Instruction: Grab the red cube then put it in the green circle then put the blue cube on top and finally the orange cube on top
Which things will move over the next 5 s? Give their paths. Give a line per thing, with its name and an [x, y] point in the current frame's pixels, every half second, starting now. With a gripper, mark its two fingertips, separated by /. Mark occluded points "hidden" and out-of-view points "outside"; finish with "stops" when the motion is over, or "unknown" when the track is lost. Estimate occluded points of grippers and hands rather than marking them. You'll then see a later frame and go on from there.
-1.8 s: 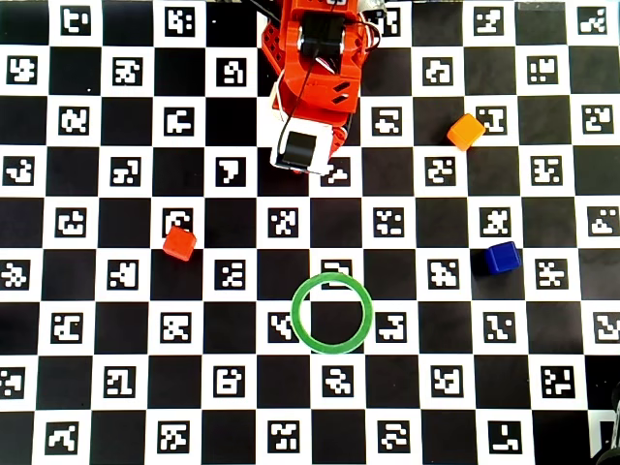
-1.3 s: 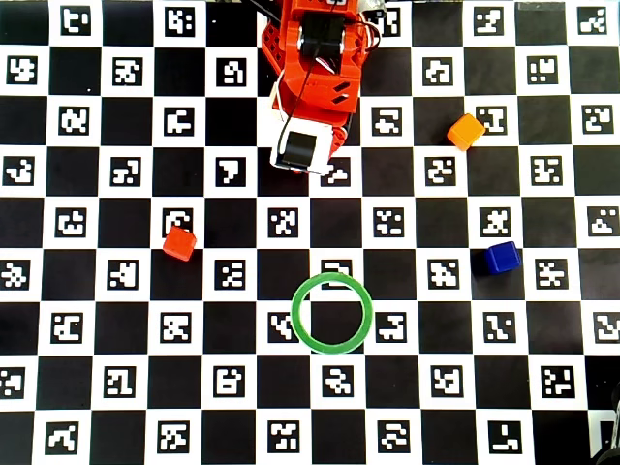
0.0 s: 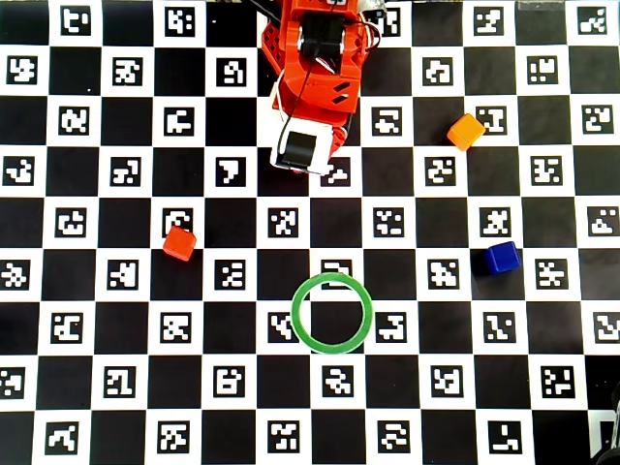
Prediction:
red robot gripper: [302, 171]/[295, 171] [302, 171]/[295, 171] [303, 171]/[296, 170] [307, 178]/[298, 165] [310, 196]/[301, 152] [230, 237]/[247, 178] [176, 267]/[203, 207] [161, 280]/[190, 221] [153, 289]/[185, 232] [156, 285]/[185, 232] [165, 270]/[185, 233]

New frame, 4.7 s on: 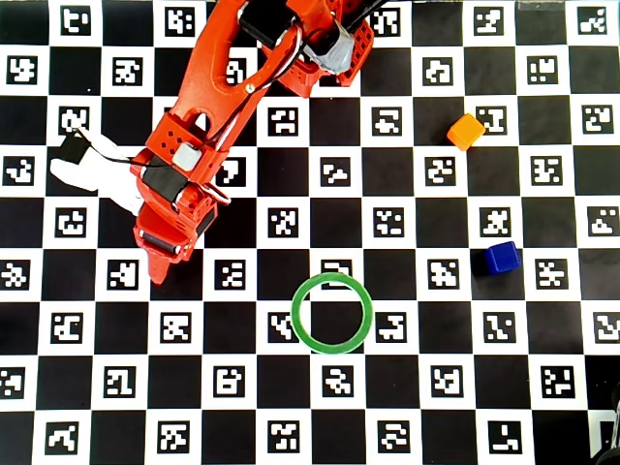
red robot gripper: [157, 284]/[185, 232] [170, 261]/[185, 233] [170, 261]/[185, 233] [195, 260]/[205, 231] [301, 261]/[306, 231] [342, 295]/[340, 266] [345, 323]/[342, 294] [345, 329]/[341, 299] [343, 331]/[340, 301] [341, 330]/[338, 300] [339, 329]/[337, 299]

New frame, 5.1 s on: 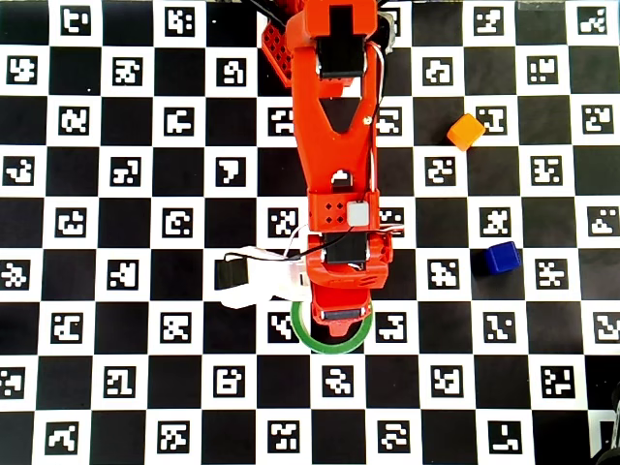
red robot gripper: [338, 329]/[336, 298] [338, 339]/[336, 298] [338, 348]/[336, 298] [350, 341]/[346, 286] [370, 324]/[362, 264] [390, 306]/[379, 243] [467, 285]/[443, 226] [533, 268]/[498, 216] [530, 280]/[495, 231] [531, 290]/[497, 239] [527, 301]/[496, 246]

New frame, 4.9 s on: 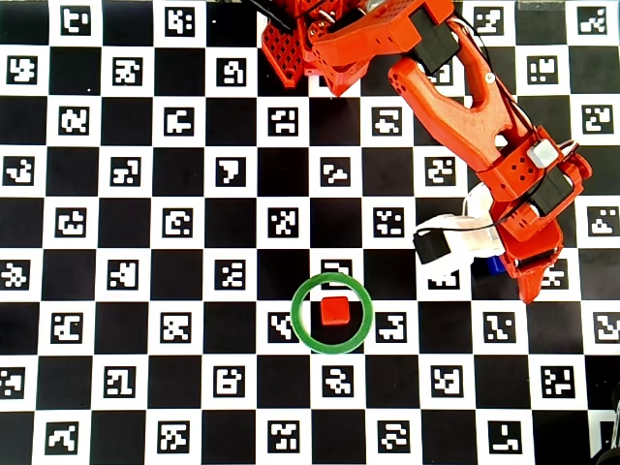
blue cube: [502, 258] [503, 260] [504, 261] [500, 264] [489, 266] [443, 273] [368, 282] [336, 300] hidden hidden hidden
red robot gripper: [528, 302]/[496, 246] [524, 294]/[497, 248] [520, 285]/[497, 249] [513, 281]/[494, 251] [502, 284]/[483, 253] [458, 291]/[440, 259] [380, 299]/[369, 268] [345, 319]/[338, 287] [345, 338]/[339, 305] [344, 343]/[339, 310] [341, 336]/[337, 304]

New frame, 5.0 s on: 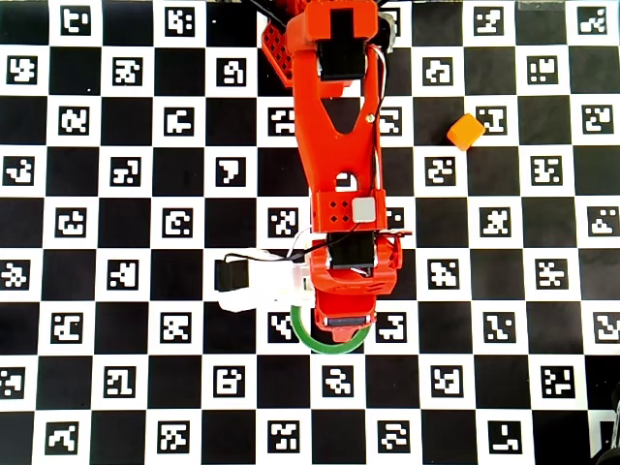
red robot gripper: [341, 336]/[337, 304] [341, 331]/[337, 299] [345, 331]/[340, 298] [347, 340]/[341, 296] [359, 322]/[349, 267] [377, 282]/[363, 219] [421, 232]/[392, 173] [505, 148]/[460, 107] [524, 133]/[475, 94] [517, 147]/[470, 107] [507, 160]/[462, 120]

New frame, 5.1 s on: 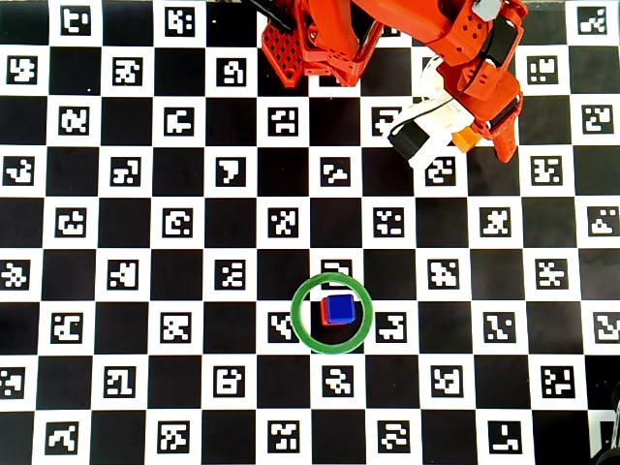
orange cube: [466, 134] [466, 135] [467, 136] [466, 137] [456, 143] [437, 203] [384, 255] [341, 296] hidden hidden hidden
red robot gripper: [506, 162]/[460, 122] [496, 159]/[459, 123] [486, 156]/[459, 124] [479, 153]/[457, 125] [470, 163]/[449, 133] [448, 225]/[432, 191] [394, 277]/[383, 243] [351, 322]/[343, 287] [345, 336]/[340, 301] [343, 333]/[339, 299] [341, 330]/[337, 296]

